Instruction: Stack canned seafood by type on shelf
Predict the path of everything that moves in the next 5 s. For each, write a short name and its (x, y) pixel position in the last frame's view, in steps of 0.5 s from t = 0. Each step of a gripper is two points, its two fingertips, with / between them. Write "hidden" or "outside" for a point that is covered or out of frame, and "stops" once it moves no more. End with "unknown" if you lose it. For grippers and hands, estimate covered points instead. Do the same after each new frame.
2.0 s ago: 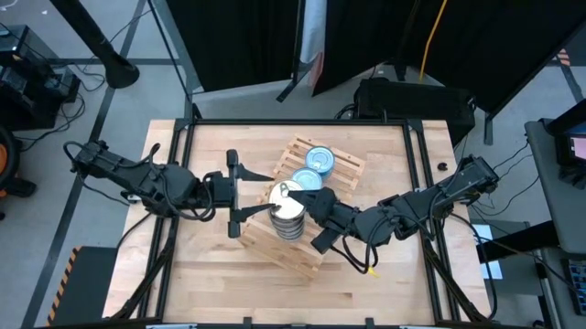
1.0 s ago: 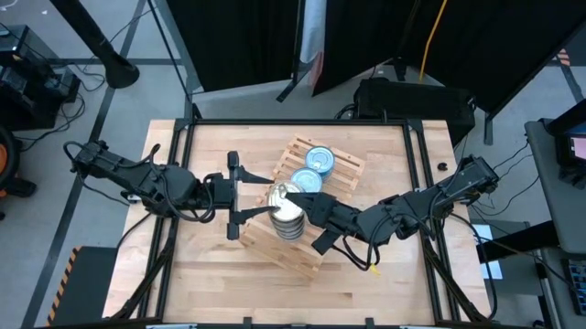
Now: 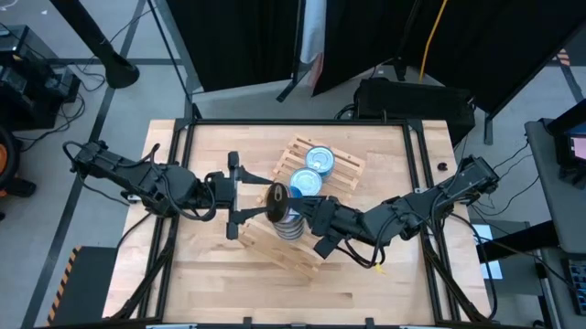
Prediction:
robot's left gripper: (275, 184)/(275, 207) (275, 186)/(275, 209) (276, 188)/(275, 212) (275, 192)/(273, 217) (272, 195)/(270, 220) (272, 193)/(271, 218) (251, 176)/(252, 202) (240, 146)/(248, 167) (247, 169)/(248, 177) (239, 181)/(239, 181) (239, 180)/(239, 180)
robot's right gripper: (291, 196)/(285, 198) (295, 190)/(288, 191) (294, 186)/(287, 187) (291, 185)/(284, 186) (291, 179)/(283, 181) (293, 171)/(285, 173) (322, 146)/(335, 127) (375, 149)/(384, 126) (366, 181)/(366, 179) (361, 200)/(361, 200) (359, 201)/(359, 201)

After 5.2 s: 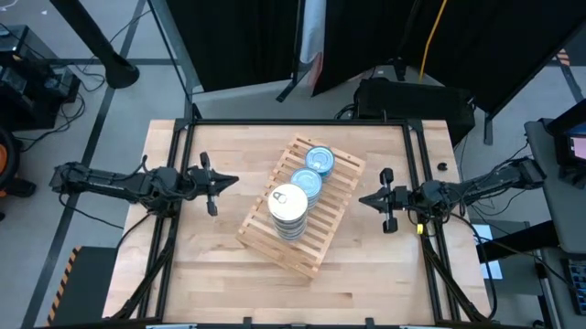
robot's left gripper: (239, 178)/(239, 179) (234, 178)/(234, 179) (230, 178)/(230, 179) (226, 178)/(226, 178) (223, 179)/(223, 180) (226, 183)/(226, 184) (228, 181)/(228, 182) (230, 186)/(230, 186) stops
robot's right gripper: (359, 200)/(359, 200) (361, 195)/(361, 195) (370, 188)/(370, 188) (368, 195)/(368, 195) stops

